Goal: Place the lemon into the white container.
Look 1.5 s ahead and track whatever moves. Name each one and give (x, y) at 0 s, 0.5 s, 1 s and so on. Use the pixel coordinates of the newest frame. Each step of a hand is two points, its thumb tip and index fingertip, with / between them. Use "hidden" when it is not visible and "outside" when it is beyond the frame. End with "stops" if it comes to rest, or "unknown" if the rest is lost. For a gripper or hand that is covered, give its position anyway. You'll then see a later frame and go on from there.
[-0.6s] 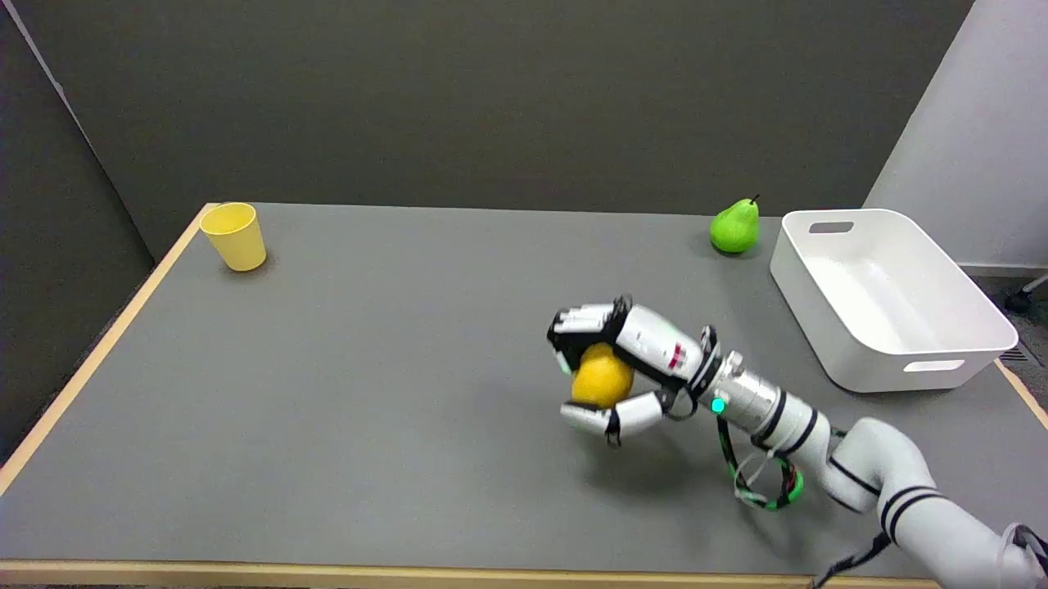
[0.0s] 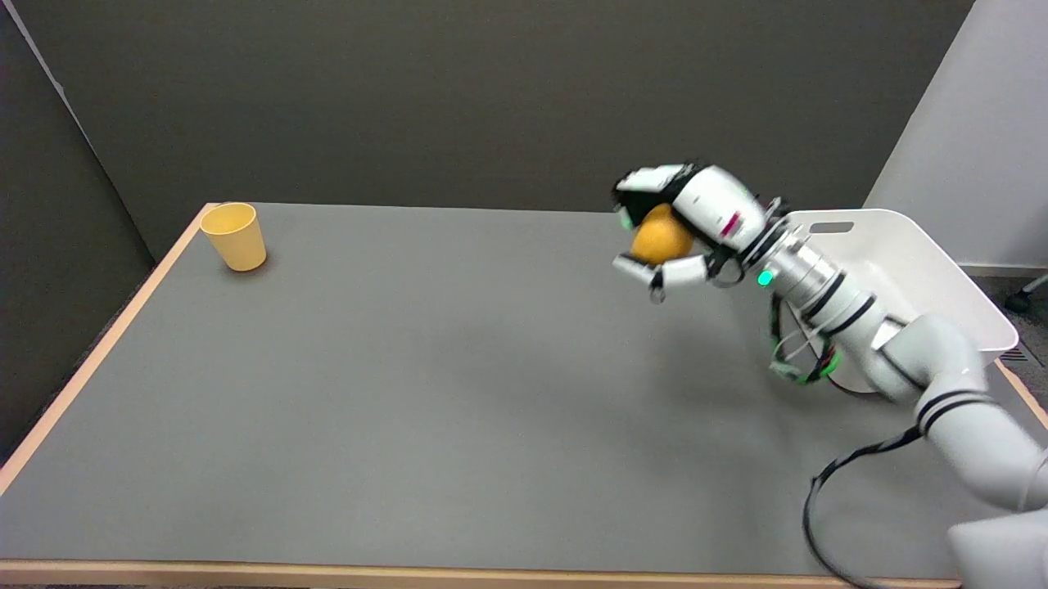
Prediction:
yellow lemon: (661, 234) (797, 208) (847, 240) (840, 275)
white five-fingered robot hand: (617, 262)/(629, 224) (748, 221)/(771, 191) (802, 247)/(816, 220) (787, 251)/(803, 191)

